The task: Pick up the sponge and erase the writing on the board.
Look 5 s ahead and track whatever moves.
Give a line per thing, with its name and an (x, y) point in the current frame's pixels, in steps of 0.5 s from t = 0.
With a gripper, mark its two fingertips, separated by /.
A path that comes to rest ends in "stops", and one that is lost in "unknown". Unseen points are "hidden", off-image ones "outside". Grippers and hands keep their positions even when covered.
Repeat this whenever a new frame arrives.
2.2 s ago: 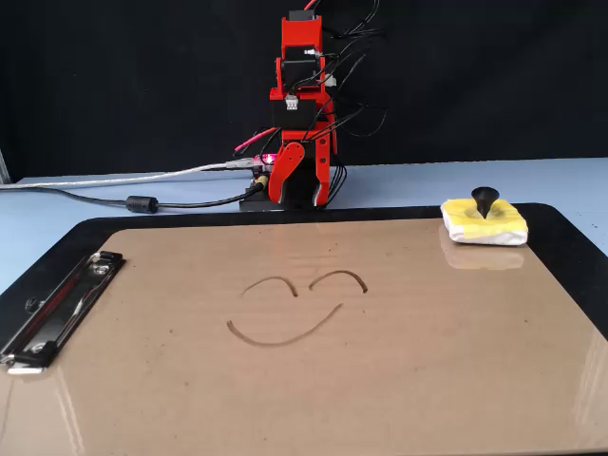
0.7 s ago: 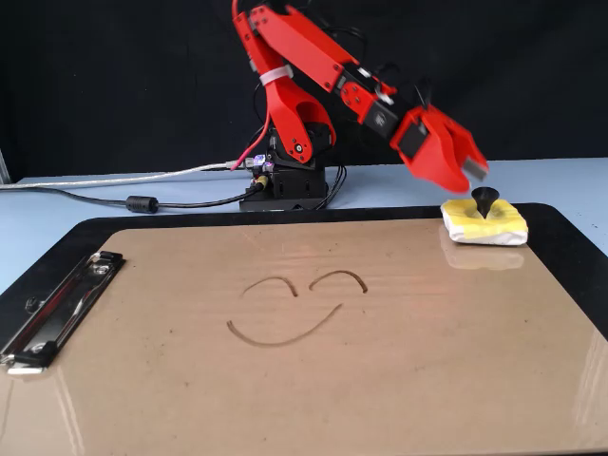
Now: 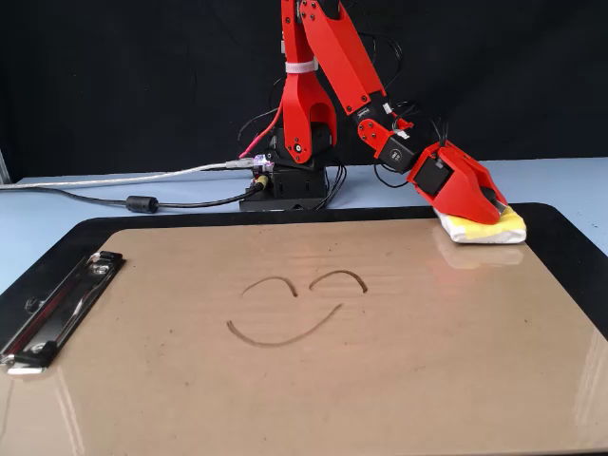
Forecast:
yellow and white sponge with black knob: (481, 220) (400, 211) (268, 228) (261, 247) (255, 267) (257, 276) (272, 272) (296, 251) (287, 301) (276, 290) (282, 278)
red robot gripper: (496, 221)/(506, 208) (405, 209)/(418, 202) (248, 231)/(267, 232) (240, 248)/(258, 249) (231, 266)/(249, 267) (233, 275)/(252, 276) (252, 273)/(271, 274) (282, 255)/(299, 255) (268, 306)/(289, 306) (255, 295)/(275, 295) (264, 284)/(283, 284)

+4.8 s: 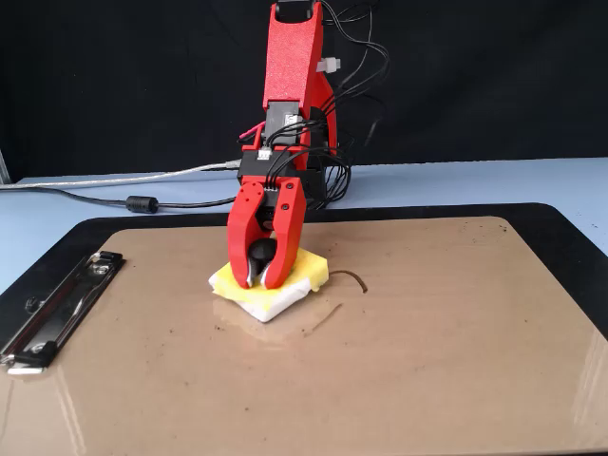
yellow and white sponge with black knob: (269, 280) (303, 274) (345, 297) (337, 320) (318, 249) (346, 256) (334, 248) (347, 234) (387, 219) (490, 216) (494, 223)
red robot gripper: (247, 287)/(266, 287) (289, 281)/(308, 281) (338, 302)/(360, 300) (329, 329)/(351, 327) (312, 251)/(330, 250) (344, 261)/(363, 257) (331, 252)/(349, 250) (347, 235)/(366, 232) (394, 217)/(416, 211) (514, 215)/(525, 201) (461, 177)/(491, 162)

